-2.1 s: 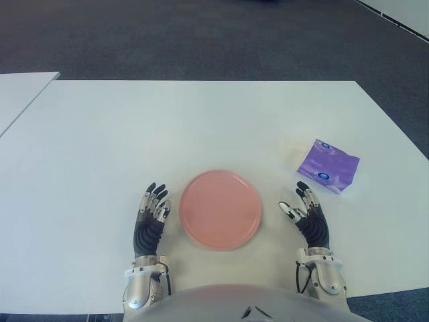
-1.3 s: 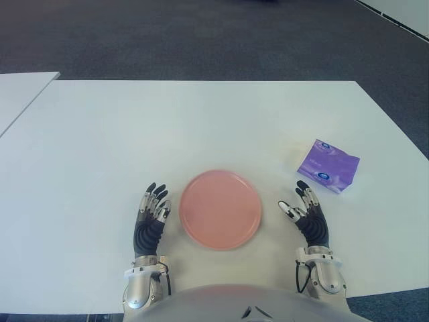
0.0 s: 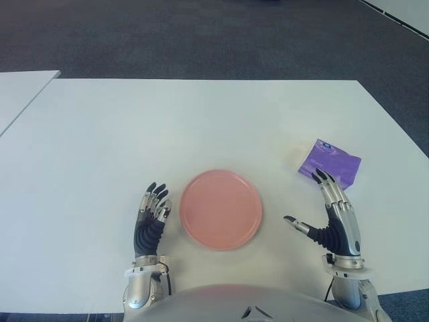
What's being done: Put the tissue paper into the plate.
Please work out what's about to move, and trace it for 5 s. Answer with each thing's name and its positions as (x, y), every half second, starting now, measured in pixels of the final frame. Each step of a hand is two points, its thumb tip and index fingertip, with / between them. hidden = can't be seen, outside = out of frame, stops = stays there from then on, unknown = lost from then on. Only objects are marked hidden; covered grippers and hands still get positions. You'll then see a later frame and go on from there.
right robot hand: (284, 217)/(312, 173) (282, 216)/(311, 170) (282, 207)/(312, 166) (288, 196)/(316, 160) (290, 191)/(317, 157) (293, 186)/(319, 153) (294, 182)/(320, 149) (296, 178)/(321, 144) (297, 173)/(321, 140) (297, 170)/(320, 136) (295, 168)/(316, 136)

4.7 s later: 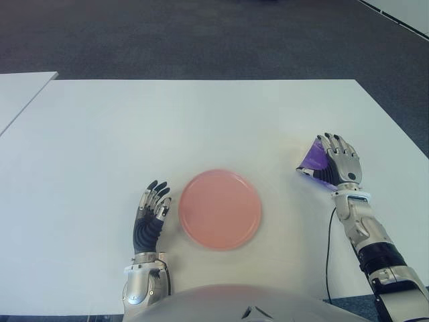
purple tissue pack: (328, 166) (328, 166) (329, 166) (329, 166) (329, 166) (329, 164) (328, 162) (324, 158) (320, 156) (315, 156) (311, 156)
left robot hand: (170, 198)/(157, 180) (170, 199)/(158, 180) (169, 199)/(157, 180) (167, 200)/(154, 182) (164, 202)/(150, 184) (160, 203)/(147, 185) (156, 203)/(143, 186) (152, 203)/(142, 186) (152, 205)/(143, 187) (145, 207)/(140, 188) (140, 203)/(136, 186)
right robot hand: (296, 168)/(317, 136) (294, 168)/(314, 135) (293, 168)/(313, 136) (292, 168)/(313, 137) (292, 167)/(314, 137) (292, 164)/(316, 136) (290, 159)/(315, 134) (286, 154)/(311, 131) (284, 152)/(308, 132) (281, 155)/(302, 134) (277, 154)/(298, 134)

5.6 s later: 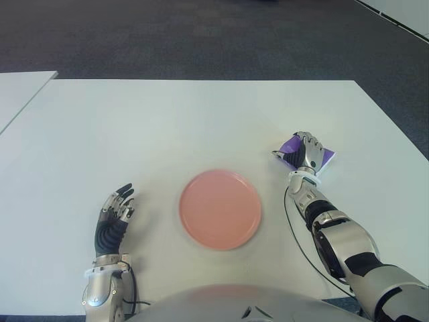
purple tissue pack: (306, 156) (305, 151) (303, 146) (299, 143) (290, 143) (269, 153) (243, 161) (220, 170) (211, 176) (213, 181) (214, 182)
left robot hand: (133, 199)/(131, 184) (134, 195)/(132, 180) (135, 191)/(132, 176) (135, 189)/(132, 174) (136, 189)/(133, 175) (137, 190)/(134, 175) (139, 190)/(135, 175) (144, 189)/(139, 174) (146, 189)/(139, 173) stops
right robot hand: (272, 152)/(294, 134) (271, 150)/(290, 130) (270, 148)/(287, 126) (265, 148)/(280, 123) (256, 151)/(268, 123) (236, 167)/(243, 135) (212, 182)/(215, 147) (193, 198)/(190, 161) (186, 208)/(179, 170) (186, 214)/(180, 177) (188, 214)/(181, 177)

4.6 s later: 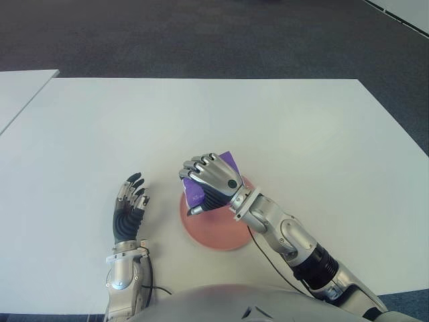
purple tissue pack: (213, 182) (214, 182) (213, 188) (206, 200) (206, 203) stops
left robot hand: (147, 188)/(140, 173) (149, 189)/(142, 173) (151, 190)/(143, 172) (153, 188)/(144, 170) (152, 187)/(143, 170) (152, 189)/(143, 171) (150, 191)/(143, 172) (150, 192)/(144, 177) (153, 200)/(148, 184) (156, 204)/(148, 188) (158, 207)/(147, 189)
right robot hand: (187, 215)/(180, 178) (188, 214)/(181, 177) (187, 219)/(180, 175) (186, 228)/(172, 171) (185, 224)/(173, 169) (187, 222)/(176, 166) (212, 197)/(209, 149) (254, 171)/(261, 137) (275, 188)/(281, 162) (282, 194)/(287, 174) (281, 192)/(284, 177)

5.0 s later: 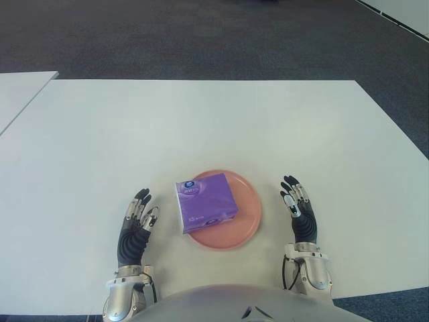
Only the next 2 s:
left robot hand: (158, 207)/(147, 189) (157, 205)/(145, 186) (156, 202)/(143, 182) (156, 198)/(143, 179) (157, 195)/(145, 177)

